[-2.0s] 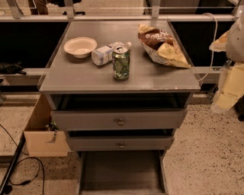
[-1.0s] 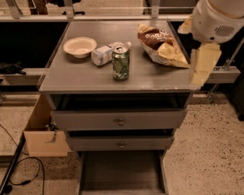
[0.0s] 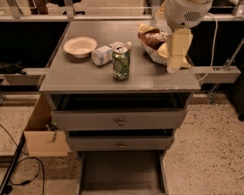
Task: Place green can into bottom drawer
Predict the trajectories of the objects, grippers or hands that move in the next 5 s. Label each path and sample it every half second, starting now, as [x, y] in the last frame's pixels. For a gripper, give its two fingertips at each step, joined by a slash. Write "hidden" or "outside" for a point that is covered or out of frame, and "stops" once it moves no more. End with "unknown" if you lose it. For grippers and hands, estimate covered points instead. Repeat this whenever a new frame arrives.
robot gripper: [172, 71]/[157, 16] [154, 63]/[140, 12] [135, 54]/[120, 8] [127, 61]/[110, 21] [126, 66]/[109, 27] [127, 68]/[111, 30] [128, 70]/[112, 33] [125, 67]/[114, 39] [122, 63]/[116, 46] [123, 64]/[117, 46] [124, 64]/[118, 46]

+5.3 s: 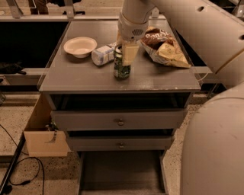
green can: [122, 62] [135, 64] [152, 69] [149, 71] [144, 77] [151, 101] [151, 110] [148, 129] [143, 156] [143, 155] [142, 154]
robot gripper: [125, 64]/[119, 46] [138, 69]/[132, 48] [157, 76]/[149, 53] [154, 79]/[147, 54] [148, 85]/[144, 59] [152, 112]/[152, 83] [152, 120]/[154, 91] [148, 140]/[151, 112] [143, 167]/[148, 142] [142, 166]/[148, 141] [140, 164]/[146, 141]

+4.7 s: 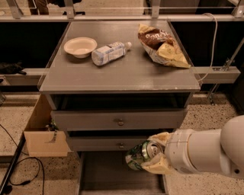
green can: [143, 155] [141, 153] [141, 153] [140, 154] [143, 153] [140, 158] [136, 165] [135, 166] [134, 167] [133, 168] [132, 168]
robot gripper: [142, 165]/[148, 140] [140, 163]/[146, 141] [139, 162]/[146, 141] [138, 163]/[144, 143] [141, 159]/[147, 144] [138, 163]/[145, 148] [135, 170]/[141, 157] [134, 171]/[140, 158] [133, 172]/[139, 159] [132, 172]/[138, 160] [131, 171]/[137, 160]

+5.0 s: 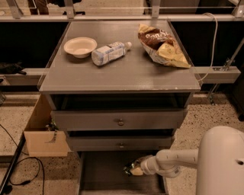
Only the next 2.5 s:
green can: [132, 168] [132, 170] [133, 174] [134, 177] stops
robot gripper: [131, 171]/[137, 160] [131, 173]/[137, 163] [132, 177]/[137, 166] [132, 180]/[138, 170] stops

